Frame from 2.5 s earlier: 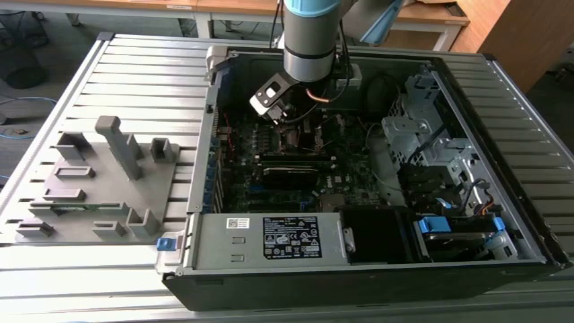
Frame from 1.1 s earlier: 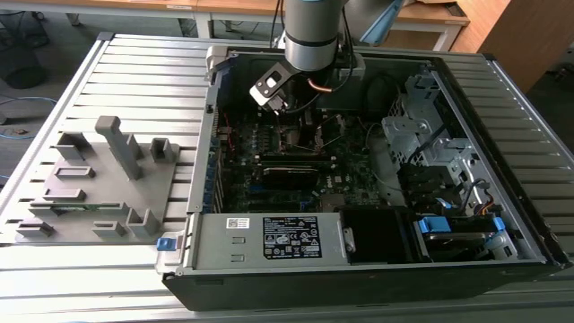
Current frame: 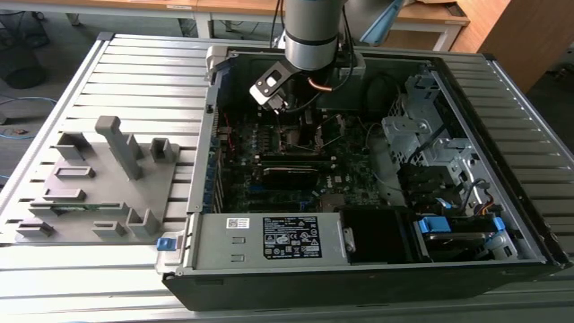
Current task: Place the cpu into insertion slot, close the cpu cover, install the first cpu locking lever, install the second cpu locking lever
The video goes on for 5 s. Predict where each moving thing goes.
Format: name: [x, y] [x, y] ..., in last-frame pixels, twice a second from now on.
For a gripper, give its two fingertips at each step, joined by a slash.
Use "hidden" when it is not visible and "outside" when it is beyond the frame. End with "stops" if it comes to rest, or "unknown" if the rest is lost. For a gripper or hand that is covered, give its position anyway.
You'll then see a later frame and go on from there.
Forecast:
gripper: [303, 145]/[301, 126] [303, 145]/[301, 127] [302, 142]/[301, 131] [302, 138]/[302, 135] [302, 137]/[302, 137] [300, 137]/[300, 137] [298, 137]/[298, 137] stops

